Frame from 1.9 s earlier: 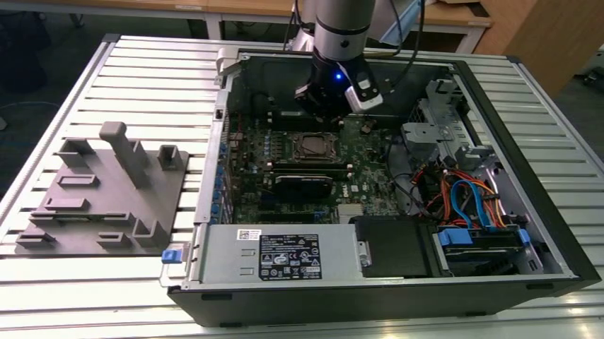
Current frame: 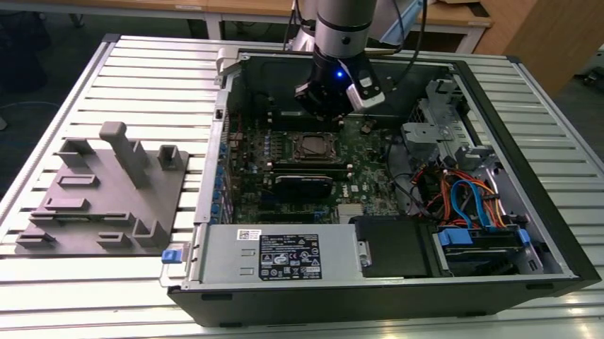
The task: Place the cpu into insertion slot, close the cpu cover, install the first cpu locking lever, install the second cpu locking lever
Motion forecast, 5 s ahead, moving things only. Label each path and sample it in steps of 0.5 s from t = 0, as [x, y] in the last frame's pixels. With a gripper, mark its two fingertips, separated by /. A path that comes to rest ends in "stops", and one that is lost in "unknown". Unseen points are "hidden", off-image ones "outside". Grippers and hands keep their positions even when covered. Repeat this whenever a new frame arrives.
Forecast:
gripper: [324, 132]/[324, 132] [324, 132]/[324, 132] [324, 133]/[324, 133] [324, 137]/[324, 137] [324, 139]/[324, 139] [324, 142]/[324, 142] [324, 144]/[324, 144] [324, 145]/[324, 145] [324, 143]/[324, 143] [324, 144]/[324, 144] [324, 148]/[324, 148]

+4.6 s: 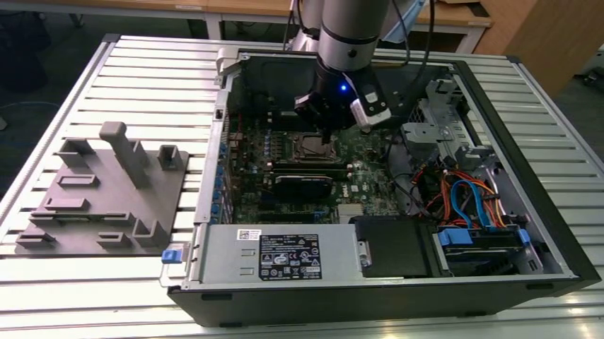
metal cpu locking lever: [327, 152] [327, 152] [326, 152] [324, 152] [323, 152] [321, 153] [319, 154] [318, 155] stops
gripper: [324, 145]/[324, 145] [324, 149]/[324, 149] [321, 151]/[321, 151] [320, 153]/[319, 153] [317, 155]/[317, 155] [312, 158]/[312, 158] [308, 159]/[308, 159] [306, 159]/[306, 159] stops

